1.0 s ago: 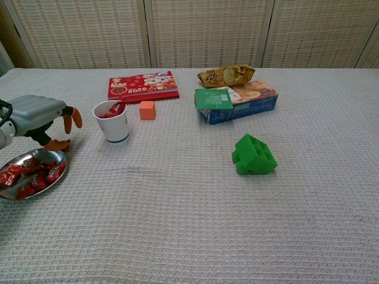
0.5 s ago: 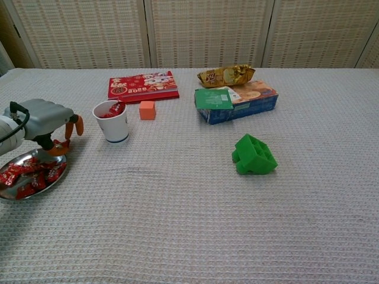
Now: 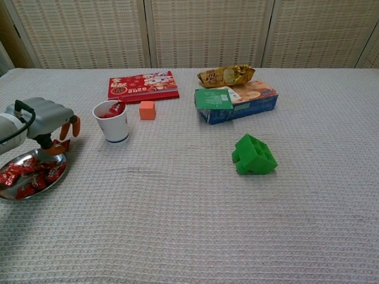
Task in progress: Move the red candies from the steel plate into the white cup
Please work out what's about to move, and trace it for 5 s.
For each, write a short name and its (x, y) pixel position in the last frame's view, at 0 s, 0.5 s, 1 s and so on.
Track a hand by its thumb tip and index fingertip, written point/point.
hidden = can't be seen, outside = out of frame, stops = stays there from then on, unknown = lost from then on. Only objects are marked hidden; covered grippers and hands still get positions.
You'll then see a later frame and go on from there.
red wrapped candy: (61, 145) (61, 145) (60, 146) (58, 147) (58, 139) (69, 105) (92, 104) (106, 109) stops
robot hand: (65, 150)/(76, 136) (65, 149)/(73, 138) (62, 149)/(67, 144) (61, 149)/(62, 145) (61, 142)/(62, 137) (72, 108)/(73, 101) (94, 99)/(99, 91) (86, 114)/(99, 95) (33, 161)/(63, 119) (29, 189)/(57, 155) (36, 191)/(54, 172)

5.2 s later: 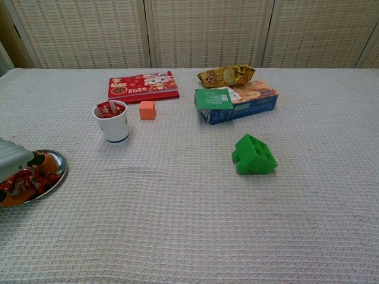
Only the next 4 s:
red wrapped candy: (50, 179) (44, 184) (48, 166) (71, 115) (118, 103) (116, 106) stops
red wrapped candy: (39, 184) (33, 183) (37, 166) (58, 116) (108, 104) (105, 105) stops
red wrapped candy: (24, 185) (19, 188) (15, 191) (13, 193) stops
robot hand: (35, 191)/(50, 175) (36, 190)/(43, 177) (42, 172)/(48, 161) (67, 122)/(73, 111) (115, 111)/(120, 99) (111, 109)/(118, 97) (114, 106)/(133, 79) outside outside

